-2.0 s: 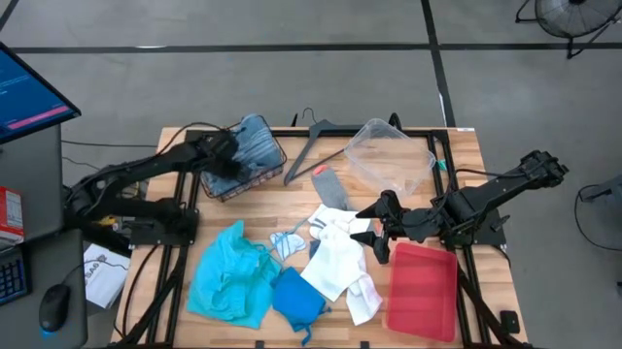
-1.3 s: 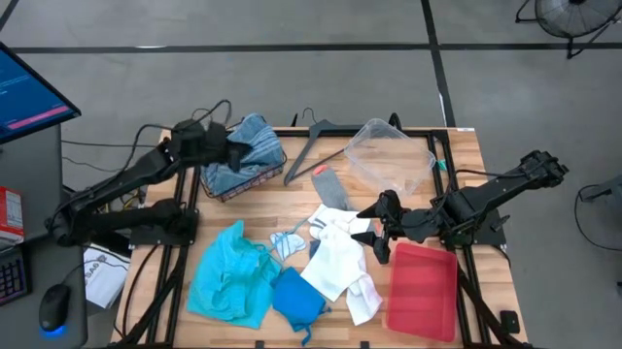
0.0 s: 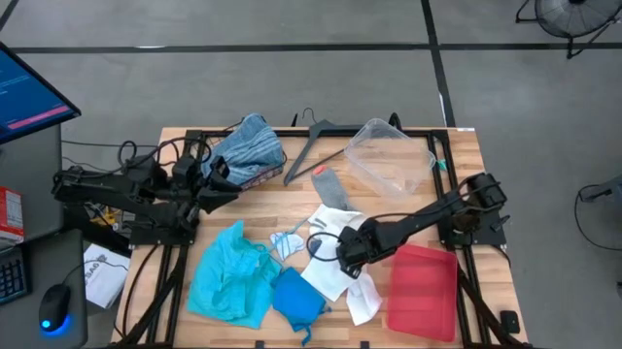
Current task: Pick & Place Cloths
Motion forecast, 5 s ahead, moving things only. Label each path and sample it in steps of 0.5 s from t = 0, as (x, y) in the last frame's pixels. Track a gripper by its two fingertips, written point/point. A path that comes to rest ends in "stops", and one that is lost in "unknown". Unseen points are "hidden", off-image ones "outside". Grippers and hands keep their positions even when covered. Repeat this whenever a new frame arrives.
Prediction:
white cloth: (342, 272) (345, 248) (353, 208) (378, 157) (392, 145) (385, 160) (383, 165) stops
robot's left gripper: (241, 189)/(238, 194) (241, 189)/(239, 194) (241, 189)/(239, 194) (241, 189)/(239, 194) (242, 189)/(239, 194) (254, 209)/(253, 213) (240, 253)/(240, 254) (231, 286)/(231, 286) (235, 296)/(228, 309) (242, 274)/(231, 300) (241, 257)/(238, 281)
robot's right gripper: (350, 255)/(358, 242) (351, 246)/(351, 246) (367, 197)/(367, 197) (408, 121)/(408, 121) (405, 134)/(405, 134) (395, 147)/(398, 144) (387, 169)/(402, 153) (383, 178)/(397, 160) (381, 178)/(394, 160) stops

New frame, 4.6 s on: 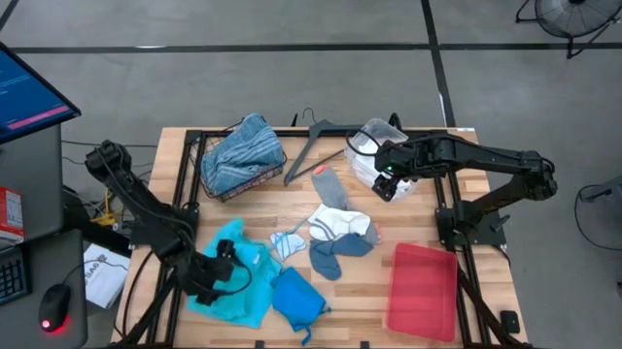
turquoise garment: (234, 277) (234, 277) (234, 277) (236, 276) (243, 274) (255, 265) (278, 228) (305, 188) (319, 162) (313, 159) (310, 160)
light blue striped sock: (288, 244) (288, 244) (288, 244) (288, 244) (289, 241) (291, 228) hidden hidden (292, 229) stops
robot's left gripper: (241, 269)/(233, 295) (240, 256)/(238, 279) (237, 256)/(232, 278) (238, 263)/(234, 277) (243, 266)/(243, 267) (257, 253)/(257, 254) (278, 220)/(278, 221) (300, 166)/(300, 167) (318, 157)/(318, 158) (316, 157)/(316, 158) (311, 157)/(311, 159)
robot's right gripper: (380, 177)/(393, 160) (377, 177)/(391, 159) (377, 177)/(391, 160) (377, 177)/(391, 160) (377, 177)/(391, 160) (372, 175)/(386, 158) (369, 177)/(381, 158) (367, 173)/(377, 151) (339, 169)/(345, 142) (321, 172)/(328, 141) (318, 173)/(324, 144)

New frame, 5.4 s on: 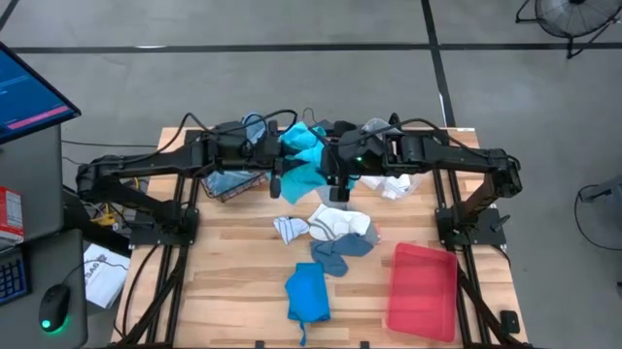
turquoise garment: (311, 162) (313, 168) (369, 131) (399, 116) (388, 134) (377, 151) (371, 158) (371, 158) (375, 158) stops
clear plastic bin: (390, 159) (390, 159) (390, 159) (388, 159) (382, 158) (376, 156) stops
robot's left gripper: (310, 159)/(310, 160) (305, 156)/(306, 167) (271, 132)/(276, 159) (256, 123)/(263, 145) (258, 129)/(265, 150) (256, 129)/(263, 150) (257, 129)/(264, 150) (257, 129)/(264, 150) (256, 134)/(263, 155) stops
robot's right gripper: (316, 169)/(317, 155) (320, 165)/(320, 162) (381, 121)/(383, 118) (401, 138)/(403, 135) (379, 153)/(380, 150) (368, 153)/(369, 151) (361, 164)/(362, 162) (372, 165)/(372, 163) (372, 170)/(372, 167) (372, 171)/(373, 156) (371, 159)/(374, 140)

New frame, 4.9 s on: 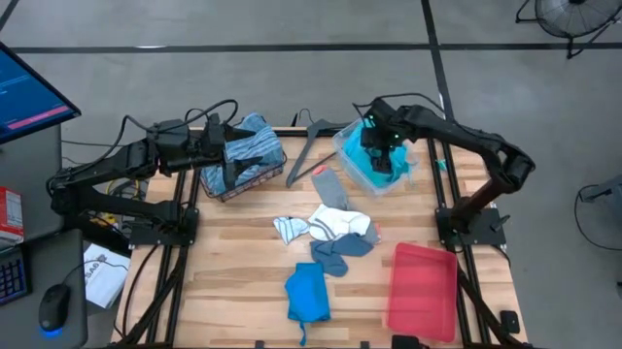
turquoise garment: (376, 153) (376, 154) (376, 154) (376, 155) (378, 159) (378, 160) (378, 162) (386, 164) stops
robot's right gripper: (372, 162)/(374, 143) (386, 169)/(390, 150) (384, 178)/(390, 167) (379, 182)/(380, 176) (365, 130)/(372, 123) (373, 159)/(373, 159) (375, 160)/(375, 160) (373, 160)/(373, 160) (368, 142)/(368, 142) (365, 135)/(365, 135) (382, 151)/(382, 151)

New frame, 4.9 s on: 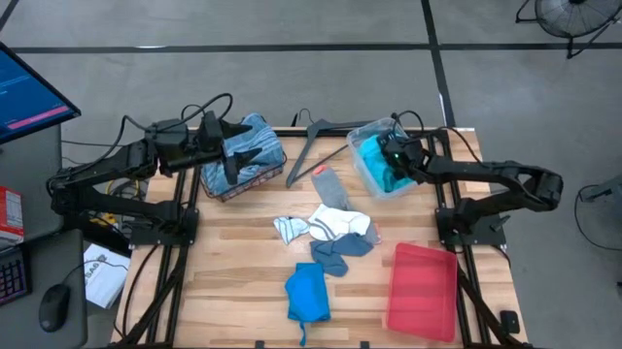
turquoise garment: (387, 163) (391, 163) (395, 162) (398, 162) stops
blue cloth with straps: (308, 294) (308, 294) (308, 294) (308, 294) (308, 294) (308, 294) (308, 294) (308, 294) (307, 292) (317, 243) (308, 204)
clear plastic bin: (386, 158) (390, 157) (394, 157) (398, 156) stops
robot's left gripper: (253, 128)/(262, 148) (251, 124)/(262, 143) (251, 124)/(262, 143) (257, 132)/(265, 152) (281, 199)/(277, 220) (296, 239)/(296, 259) (309, 277)/(306, 300) (311, 290)/(304, 310) (305, 286)/(305, 288) (311, 238)/(311, 239) (303, 199)/(304, 199)
robot's right gripper: (381, 147)/(381, 147) (382, 161)/(382, 161) (383, 149)/(384, 149) (379, 127)/(389, 129) (361, 142)/(369, 137) (349, 174)/(357, 167) (347, 196)/(354, 186) (349, 210)/(354, 199) (351, 218)/(355, 206) (347, 223)/(352, 210) (320, 218)/(330, 193)

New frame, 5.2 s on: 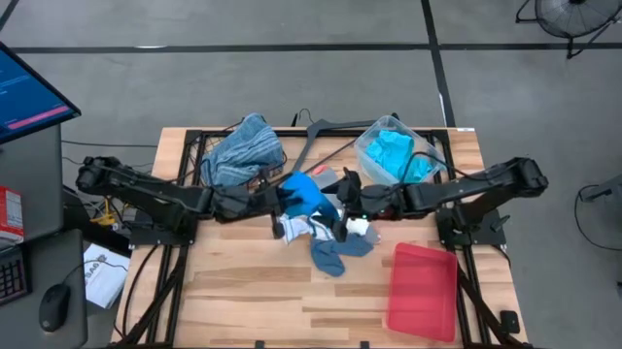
blue cloth with straps: (306, 196) (306, 189) (310, 187) (357, 158) (393, 148) (399, 158) stops
robot's left gripper: (303, 194)/(303, 195) (303, 189)/(303, 189) (302, 185)/(304, 189) (283, 167)/(289, 184) (277, 161)/(283, 179) (277, 162)/(283, 180) (277, 166)/(283, 184) (277, 166)/(283, 184) (277, 167)/(283, 185) (278, 178)/(283, 196) (294, 211)/(295, 227)
robot's right gripper: (312, 215)/(321, 191) (305, 201)/(314, 181) (307, 192)/(308, 190) (359, 144)/(361, 143) (397, 141)/(399, 140) (402, 159)/(407, 158) (402, 155)/(422, 149) (397, 149)/(405, 146) (402, 170)/(403, 169) (393, 160)/(398, 158) (385, 160)/(399, 154)

